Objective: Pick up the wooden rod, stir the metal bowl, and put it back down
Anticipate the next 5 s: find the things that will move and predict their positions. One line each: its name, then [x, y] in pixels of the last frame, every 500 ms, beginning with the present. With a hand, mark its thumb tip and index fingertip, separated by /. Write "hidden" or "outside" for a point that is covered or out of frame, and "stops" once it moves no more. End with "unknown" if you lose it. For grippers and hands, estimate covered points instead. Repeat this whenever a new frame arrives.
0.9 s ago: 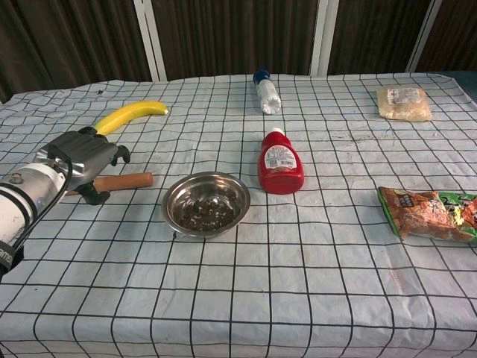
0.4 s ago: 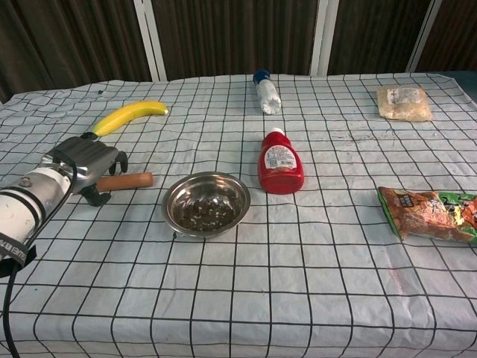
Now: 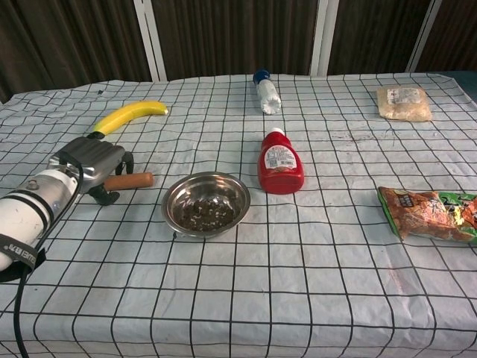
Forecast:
wooden rod: [88, 184] [89, 183] [98, 149] [98, 136] [95, 137] [101, 134] [111, 132] [110, 124] [97, 80] [167, 89] [185, 111]
five-fingered robot hand: [118, 195]/[130, 172] [121, 194]/[130, 175] [123, 144]/[121, 118] [89, 112]/[100, 99] [81, 111]/[95, 105] [95, 104]/[118, 97] [107, 89]/[130, 79] [111, 89]/[128, 82] [98, 47]/[112, 38] [178, 68]/[189, 59] [198, 96]/[210, 84]

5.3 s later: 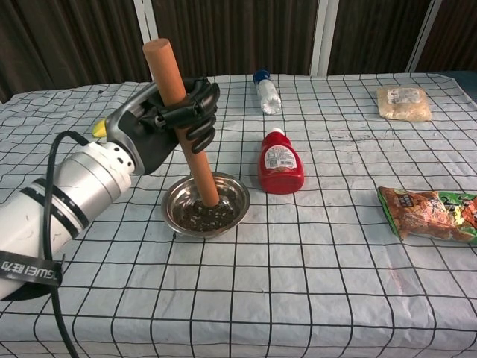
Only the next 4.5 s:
wooden rod: [184, 125] [189, 151] [191, 126] [187, 127] [128, 110] [75, 138] [74, 170] [80, 188] [93, 188] [107, 183]
five-fingered robot hand: [197, 112]/[211, 97] [202, 147]/[215, 133] [203, 118]/[218, 104] [202, 120]/[214, 105] [148, 112]/[158, 97] [99, 155]/[108, 139] [105, 189]/[119, 156] [116, 206]/[133, 164] [107, 207]/[126, 162] [87, 204]/[110, 149]

